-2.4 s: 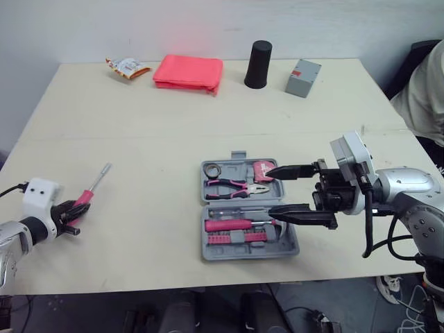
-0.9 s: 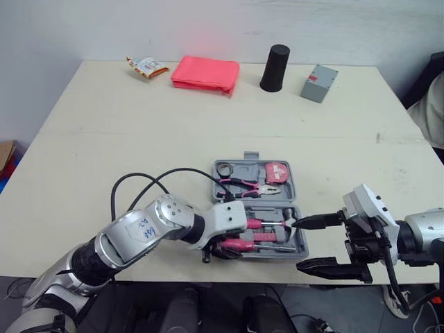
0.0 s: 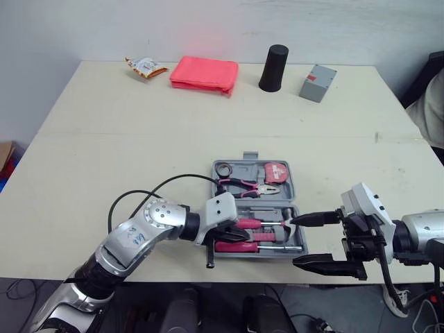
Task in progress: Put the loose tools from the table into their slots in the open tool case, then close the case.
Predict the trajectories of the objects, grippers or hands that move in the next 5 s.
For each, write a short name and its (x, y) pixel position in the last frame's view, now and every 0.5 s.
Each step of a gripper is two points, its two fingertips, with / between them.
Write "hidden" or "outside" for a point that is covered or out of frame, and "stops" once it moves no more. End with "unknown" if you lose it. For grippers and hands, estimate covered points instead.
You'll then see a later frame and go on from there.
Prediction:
pink-handled screwdriver: (255, 248) (255, 248) (255, 248) (253, 249) (254, 248) (253, 249) (247, 241) (240, 238) (243, 235) stops
grey plastic tool case: (256, 210) (256, 210) (255, 210) (253, 212) (254, 211) (253, 210) (246, 203) (241, 202) (243, 198) stops
left gripper: (248, 235)/(250, 237) (252, 239)/(253, 241) (253, 243)/(253, 245) (241, 239)/(242, 242) (204, 214)/(205, 217) (208, 200)/(209, 202) (210, 196)/(210, 198) (194, 193)/(194, 195) (208, 191)/(209, 193) (208, 181)/(208, 183) (207, 173)/(208, 175)
right gripper: (290, 222)/(292, 262) (288, 224)/(291, 263) (288, 225)/(290, 264) (294, 219)/(293, 256) (310, 198)/(301, 221) (291, 201)/(291, 203) (280, 195)/(280, 197) (282, 198)/(282, 200) (279, 191)/(279, 194) (276, 184)/(276, 186) (272, 178)/(272, 180)

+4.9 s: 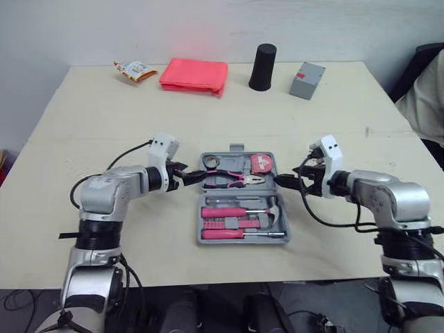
pink-handled screwdriver: (241, 234) (243, 234) (243, 232) (241, 207) (241, 212) hidden hidden hidden hidden hidden hidden
grey plastic tool case: (241, 198) (243, 198) (244, 195) (246, 168) (248, 180) (253, 198) (255, 198) (260, 195) (260, 195) (258, 198) (258, 200)
left gripper: (207, 173)/(208, 175) (205, 176)/(205, 178) (203, 171)/(204, 173) (204, 148)/(205, 150) (197, 163)/(201, 169) (119, 178)/(142, 191) (198, 150)/(198, 152) (215, 168)/(215, 170) (253, 181)/(253, 183) (270, 188)/(270, 190) (269, 191)/(269, 193)
right gripper: (273, 178)/(273, 180) (269, 176)/(269, 178) (275, 173)/(275, 175) (282, 153)/(281, 155) (288, 163)/(285, 166) (310, 227)/(302, 258) (282, 239)/(282, 242) (288, 220)/(288, 222) (294, 220)/(293, 222) (293, 223)/(292, 226) (281, 220)/(281, 222)

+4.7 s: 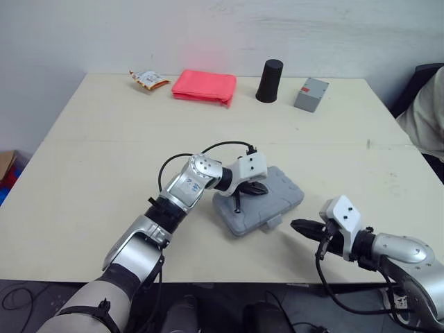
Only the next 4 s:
grey plastic tool case: (258, 200) (258, 200) (254, 200) (256, 201) (264, 206) (265, 207) (263, 204) (263, 200) (262, 199)
left gripper: (268, 190)/(268, 192) (269, 192)/(269, 194) (266, 192)/(266, 194) (268, 194)/(268, 196) (278, 208)/(277, 211) (281, 211)/(280, 214) (279, 207)/(279, 210) (267, 200)/(266, 206) (206, 183)/(207, 205)
right gripper: (291, 222)/(291, 225) (275, 219)/(275, 221) (270, 220)/(270, 222) (270, 223)/(270, 225) (276, 232)/(276, 234) (275, 234)/(275, 236) (269, 230)/(269, 232) (275, 226)/(274, 231) (318, 220)/(312, 240)

